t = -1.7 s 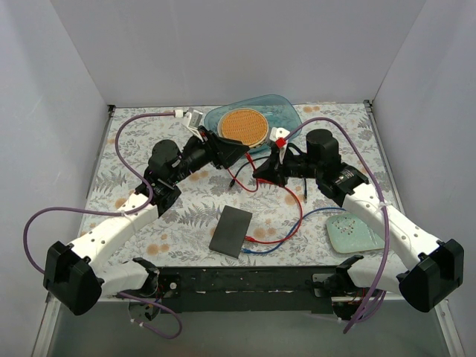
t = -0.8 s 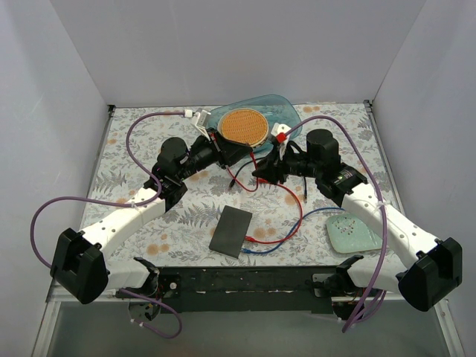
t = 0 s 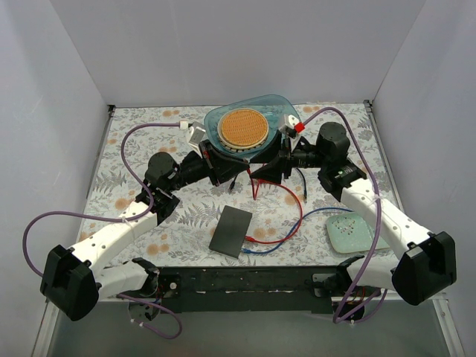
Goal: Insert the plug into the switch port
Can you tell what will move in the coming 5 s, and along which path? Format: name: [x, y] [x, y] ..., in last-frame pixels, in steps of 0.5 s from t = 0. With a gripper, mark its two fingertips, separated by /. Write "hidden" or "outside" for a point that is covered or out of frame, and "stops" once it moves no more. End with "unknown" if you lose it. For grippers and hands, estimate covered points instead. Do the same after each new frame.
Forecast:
red ethernet cable: [254, 181] [254, 177] [253, 174] [276, 179] [289, 190] [286, 202] [283, 207] [281, 209] stops
robot's left gripper: [247, 161]/[248, 163] [248, 160]/[249, 162] [243, 153]/[252, 164] [210, 145]/[229, 145] [209, 179]/[228, 173] [211, 205]/[229, 198] [213, 216]/[230, 208] [215, 216]/[231, 208] stops
robot's right gripper: [249, 174]/[250, 161] [249, 174]/[248, 169] [248, 170]/[248, 170] [262, 171]/[262, 171] [268, 209]/[268, 209] [266, 232]/[266, 232] [265, 236]/[265, 236] [264, 237]/[264, 237] [263, 236]/[263, 236] stops

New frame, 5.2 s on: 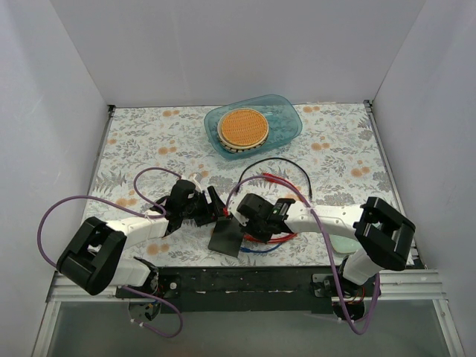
black network switch: [229, 231] [229, 231] [230, 230] [232, 228] [234, 227] [236, 224] [237, 222] [237, 221] [236, 221] [233, 220] [230, 222]
red ethernet cable: [278, 208] [277, 207] [278, 206] [279, 205] [280, 204] [281, 202] [282, 200] [282, 199] [281, 198] [278, 196] [276, 196]
robot's left gripper: [218, 218]/[231, 211] [218, 218]/[231, 211] [219, 216]/[232, 210] [222, 214]/[233, 211] [226, 212]/[237, 210] [229, 210]/[240, 210] [231, 208]/[242, 208] [231, 207]/[242, 208] [231, 206]/[242, 208] [226, 205]/[237, 206] [224, 205]/[235, 206]
robot's right gripper: [259, 237]/[259, 237] [259, 236]/[259, 236] [260, 234]/[260, 234] [260, 234]/[260, 234] [263, 232]/[263, 232] [264, 230]/[264, 230] [264, 230]/[264, 230] [263, 229]/[263, 229] [262, 230]/[262, 230] [259, 226]/[259, 226] [257, 228]/[257, 228]

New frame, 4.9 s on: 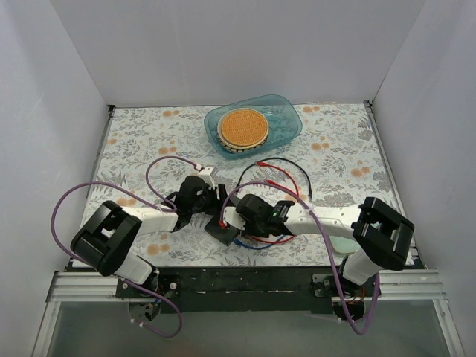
robot's left gripper: [224, 205]/[235, 206] [224, 204]/[235, 205] [225, 203]/[235, 203] [224, 205]/[231, 204] [224, 205]/[231, 203] [223, 203]/[229, 201] [221, 203]/[227, 201] [220, 203]/[226, 201] [225, 205]/[231, 202] [225, 205]/[231, 203] [212, 209]/[224, 203]
robot's right gripper: [257, 228]/[257, 228] [256, 228]/[256, 228] [255, 227]/[255, 227] [255, 227]/[255, 227] [254, 227]/[254, 227] [251, 226]/[251, 226] [251, 223]/[251, 223] [249, 222]/[249, 222] [254, 224]/[254, 224] [255, 224]/[255, 224] [245, 224]/[245, 224]

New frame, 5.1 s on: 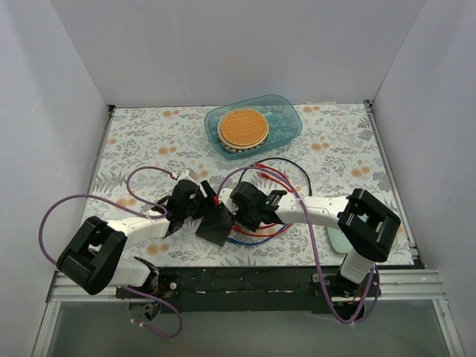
black ethernet cable: [274, 172] [274, 172] [274, 172] [274, 172] [274, 172] [271, 170] [264, 169] [264, 176] [264, 176] [266, 176] [273, 178]
robot's left gripper: [211, 209]/[224, 202] [209, 213]/[225, 204] [209, 194]/[224, 187] [225, 183]/[236, 182] [232, 185]/[241, 186] [231, 185]/[234, 185] [232, 128]/[234, 128] [233, 166]/[243, 167] [225, 190]/[233, 191] [224, 197]/[227, 198] [239, 184]/[242, 185]
robot's right gripper: [244, 224]/[244, 224] [228, 216]/[233, 205] [237, 189]/[249, 176] [266, 174]/[282, 166] [269, 175]/[284, 168] [273, 174]/[288, 167] [274, 173]/[290, 165] [274, 167]/[294, 153] [273, 168]/[293, 155] stops

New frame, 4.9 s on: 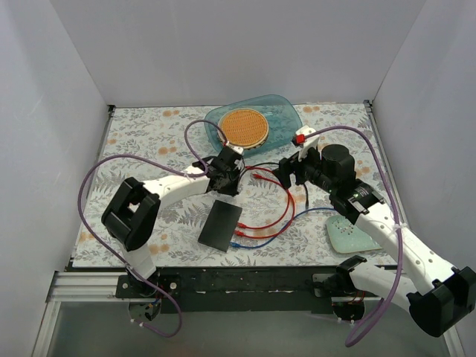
black ethernet cable: [271, 176] [279, 183] [287, 189] [298, 199] [297, 201] [291, 201] [283, 210] stops
robot's left gripper: [233, 191]/[235, 192] [256, 179]/[257, 180] [258, 189]/[259, 189] [253, 187]/[254, 188] [247, 179]/[248, 179] [243, 174]/[244, 175] [245, 175]/[246, 176] [225, 158]/[243, 162] [231, 168]/[244, 173] [232, 168]/[246, 165] [243, 162]/[255, 158]
robot's right gripper: [273, 170]/[292, 156] [266, 178]/[280, 158] [257, 191]/[267, 168] [252, 190]/[253, 184] [249, 182]/[249, 182] [250, 189]/[254, 176] [250, 184]/[250, 184] [251, 188]/[251, 188] [254, 186]/[254, 186] [263, 174]/[263, 174] [265, 172]/[265, 172]

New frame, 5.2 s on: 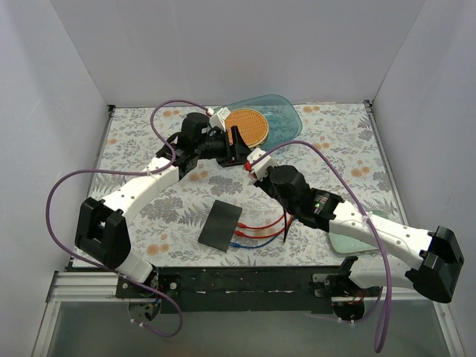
black ethernet cable: [281, 208] [280, 207] [273, 210] [271, 212] [273, 212] [271, 212] [263, 210] [257, 209] stops
robot's left gripper: [249, 161]/[258, 158] [262, 162]/[264, 162] [247, 161]/[249, 162] [246, 164]/[248, 165] [250, 166]/[251, 168] [250, 168]/[251, 170] [251, 169]/[252, 172] [253, 171]/[254, 173] [252, 169]/[253, 172] [252, 169]/[253, 172] [249, 160]/[255, 174]
robot's right gripper: [265, 172]/[265, 172] [267, 174]/[267, 174] [251, 184]/[266, 165] [251, 185]/[260, 165] [248, 185]/[250, 175] [250, 179]/[251, 171] [251, 181]/[250, 174] [251, 182]/[250, 175] [250, 183]/[249, 175] [250, 184]/[249, 174] [249, 176]/[249, 176]

